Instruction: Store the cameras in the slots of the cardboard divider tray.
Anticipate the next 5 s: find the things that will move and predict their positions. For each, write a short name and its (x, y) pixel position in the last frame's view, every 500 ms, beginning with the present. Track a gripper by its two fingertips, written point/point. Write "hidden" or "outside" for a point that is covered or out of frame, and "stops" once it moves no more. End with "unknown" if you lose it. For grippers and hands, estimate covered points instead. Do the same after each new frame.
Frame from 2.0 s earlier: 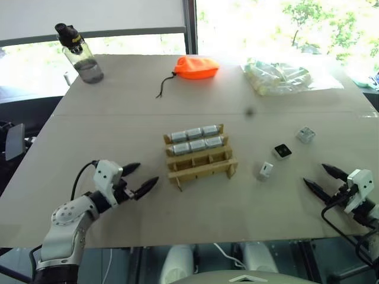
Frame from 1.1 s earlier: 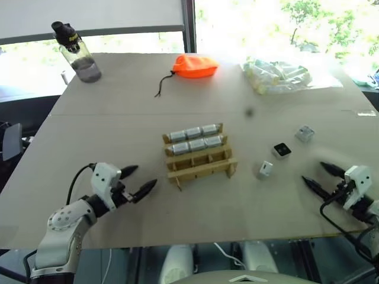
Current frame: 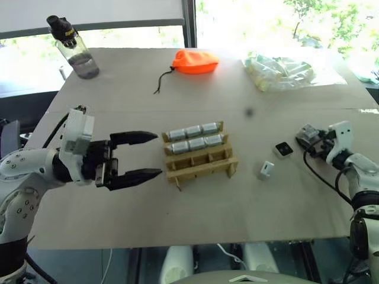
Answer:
silver cube camera: (306, 134) (305, 133) (258, 118) (202, 123) (184, 128) (186, 131) (182, 143) (184, 151) (186, 157) (185, 160) (185, 163)
left gripper: (158, 136)/(162, 171) (156, 141)/(160, 175) (162, 132)/(171, 161) (174, 120)/(184, 142) (179, 115)/(189, 135) (182, 123)/(188, 131) (181, 135)/(187, 146) (182, 144)/(188, 154) (183, 151)/(189, 160) (185, 154)/(189, 166) (187, 149)/(189, 176)
right gripper: (315, 130)/(296, 140) (310, 131)/(296, 135) (258, 109)/(253, 124) (197, 111)/(203, 132) (176, 115)/(185, 134) (175, 115)/(185, 141) (228, 117)/(225, 151) (272, 139)/(271, 170) (303, 153)/(302, 180) (303, 150)/(302, 177) (300, 149)/(294, 174)

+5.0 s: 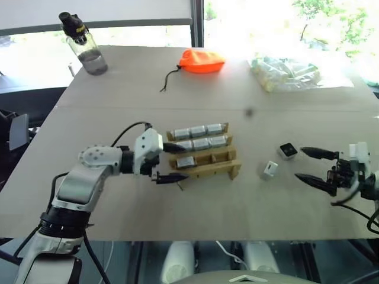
black-faced cube camera: (287, 151) (287, 151) (287, 148) (285, 147) (258, 129) (217, 139) (214, 141) (210, 147) (208, 149) stops
left gripper: (187, 149)/(189, 176) (180, 143)/(183, 175) (179, 138)/(185, 169) (181, 130)/(190, 160) (191, 122)/(204, 146) (207, 122)/(220, 143) (210, 130)/(218, 152) (209, 133)/(217, 154) (208, 136)/(215, 153) (206, 138)/(212, 149) (204, 139)/(212, 152)
right gripper: (300, 149)/(294, 174) (301, 146)/(282, 156) (296, 147)/(282, 154) (293, 147)/(281, 154) (262, 121)/(258, 138) (218, 127)/(223, 144) (214, 132)/(220, 146) (210, 137)/(216, 151) (207, 136)/(215, 155) (220, 132)/(225, 161) (280, 143)/(277, 173)

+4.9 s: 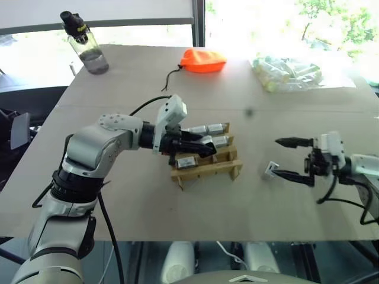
black-faced cube camera: (206, 147) (203, 156) (203, 157) stops
silver cube camera: (269, 170) (269, 170) (269, 170) (269, 170) (269, 170) (269, 170) (269, 170) (270, 170) (266, 171) (247, 162) (228, 154)
left gripper: (204, 137)/(213, 150) (201, 146)/(210, 159) (203, 143)/(211, 161) (206, 139)/(211, 163) (205, 140)/(209, 168) (195, 146)/(201, 175) (188, 148)/(197, 177) (180, 152)/(189, 181) (179, 150)/(188, 179) (171, 146)/(182, 176) (164, 143)/(176, 173)
right gripper: (275, 141)/(271, 171) (299, 153)/(302, 180) (297, 153)/(300, 182) (294, 154)/(297, 184) (286, 148)/(291, 178) (268, 155)/(283, 182) (261, 155)/(281, 178) (262, 160)/(280, 177) (263, 164)/(272, 171) (247, 156)/(253, 165) (230, 147)/(235, 158)

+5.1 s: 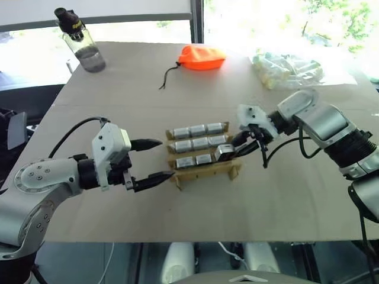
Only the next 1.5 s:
right gripper: (227, 146)/(231, 157) (223, 144)/(227, 157) (228, 142)/(233, 161) (234, 138)/(240, 164)

